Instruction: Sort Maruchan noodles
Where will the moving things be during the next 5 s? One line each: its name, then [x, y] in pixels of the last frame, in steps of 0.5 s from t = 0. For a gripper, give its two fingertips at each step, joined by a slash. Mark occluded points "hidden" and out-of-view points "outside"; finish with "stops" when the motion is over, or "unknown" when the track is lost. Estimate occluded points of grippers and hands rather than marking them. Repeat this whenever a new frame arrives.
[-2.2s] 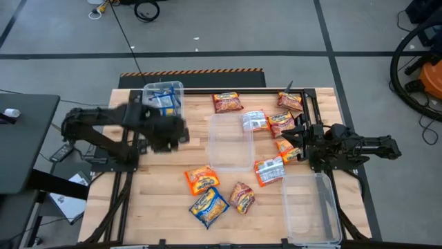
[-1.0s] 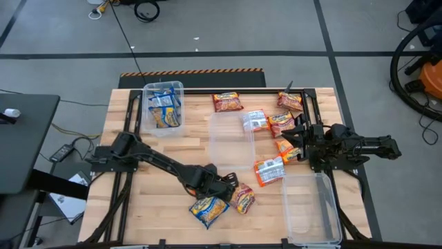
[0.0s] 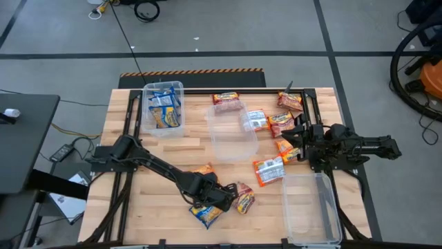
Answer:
blue noodle packet: [209, 207] [209, 207] [209, 206] [198, 211] [199, 216] [195, 218] [188, 222] [185, 225] [188, 218] [194, 191] [182, 138]
robot's left gripper: [219, 201]/[228, 199] [212, 206]/[221, 204] [203, 217]/[213, 216] [190, 225]/[200, 224] [213, 205]/[223, 202] [207, 211]/[216, 208] [195, 213]/[203, 210] [192, 215]/[199, 214] [199, 206]/[199, 206] [197, 185]/[197, 185] [181, 133]/[181, 133]

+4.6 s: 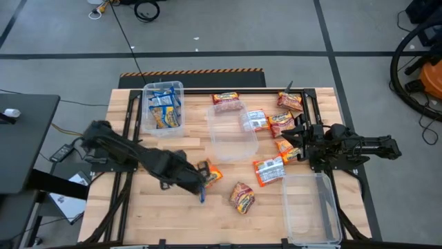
blue noodle packet: [195, 185] [179, 126] [166, 109] [168, 106] [166, 110] [165, 112] stops
robot's left gripper: [194, 178]/[194, 178] [177, 120]/[177, 120] [161, 98]/[161, 98] [162, 97]/[163, 97] [160, 112]/[160, 111] [165, 119]/[166, 119] [166, 118]/[167, 117] [170, 110]/[174, 106] [182, 109]/[187, 107] [207, 104]/[212, 103] [217, 108]/[220, 110]
robot's right gripper: [282, 135]/[281, 132] [282, 135]/[281, 132] [282, 135]/[281, 132] [282, 135]/[281, 132] [282, 135]/[281, 132] [282, 135]/[281, 132] [282, 135]/[281, 132] [282, 135]/[281, 132] [282, 135]/[281, 132] [282, 134]/[281, 131] [290, 126]/[289, 124]

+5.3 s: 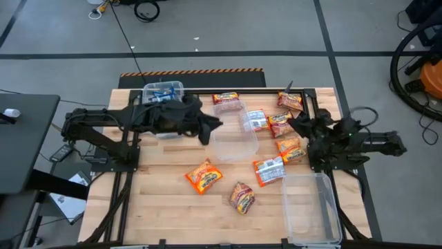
dark red noodle packet: [282, 124] [282, 124] [282, 125] [278, 126] [275, 126] [267, 121] [254, 112] [242, 103] [225, 117] [220, 129] [220, 127]
robot's left gripper: [220, 120]/[223, 124] [218, 134]/[220, 139] [214, 148]/[216, 153] [211, 158]/[212, 164] [212, 150]/[214, 156] [206, 140]/[208, 145] [178, 115]/[181, 119] [147, 99]/[151, 103] [144, 106]/[148, 112] stops
robot's right gripper: [287, 120]/[286, 119] [278, 114]/[283, 113] [290, 113]/[298, 118] [281, 122]/[288, 127] [285, 120]/[294, 123] [280, 121]/[283, 123] [276, 104]/[276, 104] [245, 101]/[246, 100] [220, 117]/[220, 117] [220, 122]/[220, 122] [216, 120]/[217, 120]

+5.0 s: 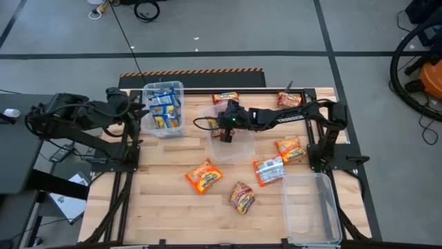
robot's right gripper: [216, 120]/[217, 120] [217, 120]/[219, 116] [222, 110]/[227, 105] [246, 84]/[253, 84] [247, 85]/[253, 84] [259, 104]/[264, 101] [281, 107]/[287, 108] [290, 106]/[294, 110] [296, 109]/[296, 115] [300, 105]/[298, 112] [295, 107]/[295, 108]

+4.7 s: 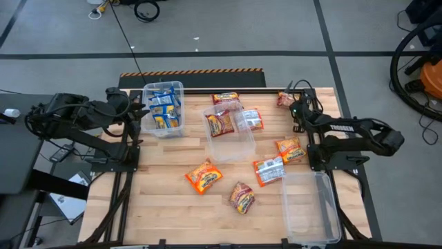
dark red noodle packet: [289, 100] [283, 104] [264, 91] [271, 94] [266, 111] [264, 115] [264, 116] [264, 117] [255, 101] [246, 95] [237, 103]
robot's right gripper: [298, 106]/[297, 111] [291, 102]/[292, 102] [271, 81]/[271, 81] [272, 93]/[272, 92] [260, 111]/[261, 110] [257, 113]/[264, 112] [259, 102]/[267, 100] [262, 108]/[264, 108] [261, 94]/[261, 94] [240, 97]/[240, 96] [220, 122]/[220, 121]

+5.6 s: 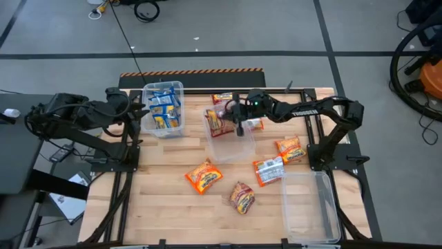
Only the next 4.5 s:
dark red noodle packet: [225, 113] [227, 121] [227, 123] [227, 127] stops
robot's left gripper: [146, 106]/[150, 111] [146, 106]/[150, 111] [146, 106]/[150, 111] [146, 106]/[150, 111] [151, 100]/[154, 105] [153, 94]/[156, 100] [153, 92]/[156, 98] [153, 92]/[156, 98] [150, 88]/[153, 93] [138, 80]/[140, 85]
robot's right gripper: [218, 119]/[218, 119] [217, 123]/[217, 122] [218, 121]/[218, 117] [240, 82]/[243, 81] [236, 88]/[241, 90] [234, 97]/[240, 99] [228, 98]/[233, 101] [227, 101]/[232, 103] [230, 102]/[233, 102] [230, 89]/[230, 89]

